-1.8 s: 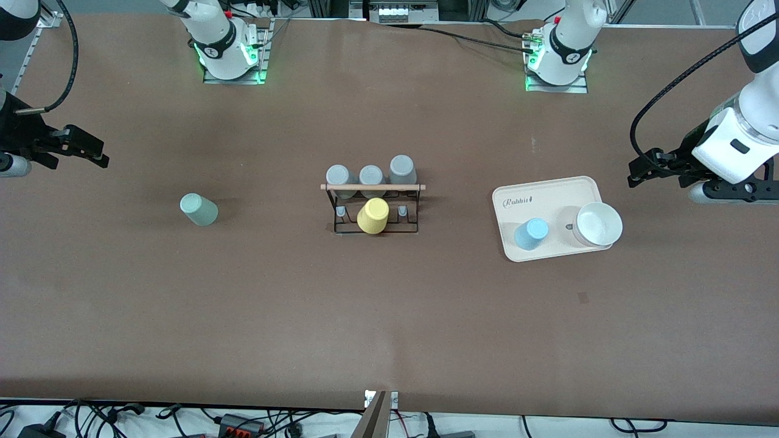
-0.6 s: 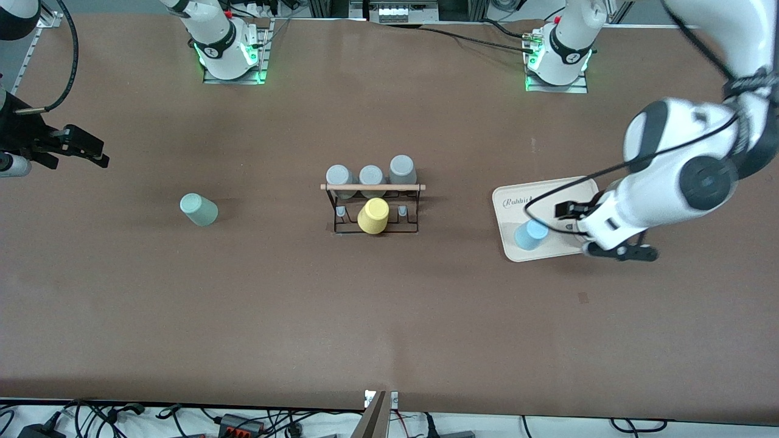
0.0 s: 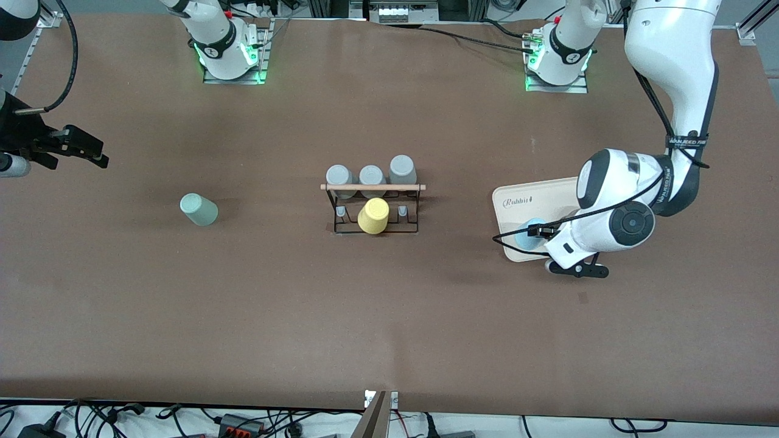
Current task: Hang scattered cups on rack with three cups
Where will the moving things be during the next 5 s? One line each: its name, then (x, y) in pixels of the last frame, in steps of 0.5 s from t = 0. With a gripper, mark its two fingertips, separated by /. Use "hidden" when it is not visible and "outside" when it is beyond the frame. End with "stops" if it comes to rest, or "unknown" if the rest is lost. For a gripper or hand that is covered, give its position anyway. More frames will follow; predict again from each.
light blue cup: (531, 234) (531, 233) (531, 230) (532, 227) (530, 225) (488, 215) (439, 204) hidden hidden (403, 219) (403, 219)
robot's left gripper: (534, 235)/(569, 239) (515, 233)/(549, 234) (514, 233)/(547, 234) (522, 234)/(545, 235) (522, 230)/(547, 230) (485, 215)/(510, 218) (402, 195)/(429, 195) (397, 202)/(423, 202) (396, 211)/(424, 212) (452, 206)/(496, 204) (566, 200)/(611, 194)
robot's right gripper: (57, 165)/(104, 164) (57, 166)/(104, 165) (55, 167)/(102, 166) (56, 168)/(103, 167) (56, 168)/(103, 167) (56, 168)/(103, 167) (56, 168)/(103, 167) (57, 169)/(104, 169) (56, 169)/(103, 169) (57, 170)/(104, 170) (97, 188)/(139, 186)

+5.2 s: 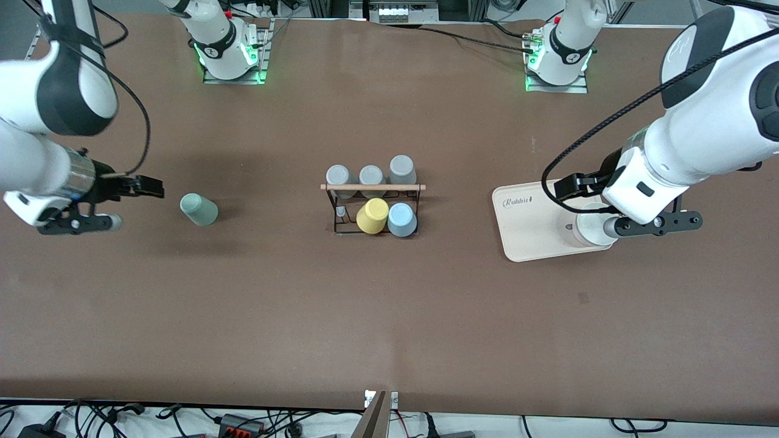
pale green cup: (198, 209) (198, 209) (199, 209) (200, 210) (202, 211) (220, 214) (251, 219) (296, 221) (325, 219) (335, 218) (343, 217)
robot's left gripper: (560, 197)/(606, 193) (568, 180)/(613, 178) (578, 176)/(623, 175) (607, 184)/(652, 184) (608, 183)/(654, 183) stops
robot's right gripper: (120, 196)/(160, 194) (164, 220)/(200, 216) (162, 216)/(197, 214) (176, 211)/(208, 209) (177, 209)/(209, 207) (180, 208)/(202, 207) (210, 216)/(236, 210) (281, 216)/(307, 214) (307, 212)/(333, 212) (316, 210)/(342, 208) (326, 206)/(351, 204)

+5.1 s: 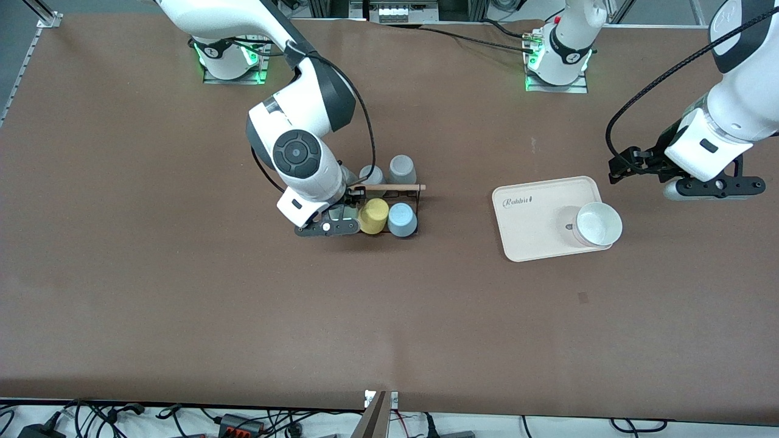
robot's right gripper: (326, 206)/(351, 204) (326, 208)/(351, 207) (327, 209)/(351, 208) (323, 212)/(356, 211) (293, 231)/(331, 234) (179, 252)/(219, 258) (84, 238)/(129, 241) (27, 206)/(78, 207) (45, 192)/(93, 193) (60, 173)/(106, 172) (61, 171)/(108, 169)

